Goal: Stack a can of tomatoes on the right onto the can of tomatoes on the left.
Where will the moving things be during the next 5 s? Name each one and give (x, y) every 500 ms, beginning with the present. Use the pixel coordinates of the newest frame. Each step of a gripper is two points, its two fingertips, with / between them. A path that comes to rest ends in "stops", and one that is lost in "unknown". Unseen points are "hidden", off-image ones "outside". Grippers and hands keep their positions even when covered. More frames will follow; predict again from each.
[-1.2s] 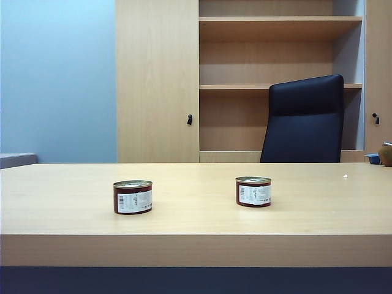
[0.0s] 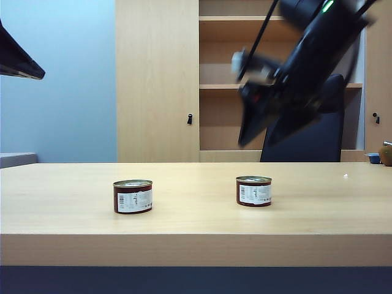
dark red tomato can with white label: (254, 192) (253, 192) (252, 192) (226, 178) (149, 147) (136, 168) stops
robot's left gripper: (44, 76)/(44, 76) (43, 62)/(43, 62) (43, 62)/(43, 62) (43, 57)/(43, 57) (27, 67)/(27, 67) (19, 45)/(19, 45) (17, 36)/(17, 36) outside outside outside outside
robot's right gripper: (241, 145)/(270, 145) (239, 183)/(268, 183) (240, 183)/(262, 183) (237, 181)/(259, 182) (141, 137)/(166, 139) (119, 160)/(148, 158) (113, 100)/(141, 101) outside outside outside outside

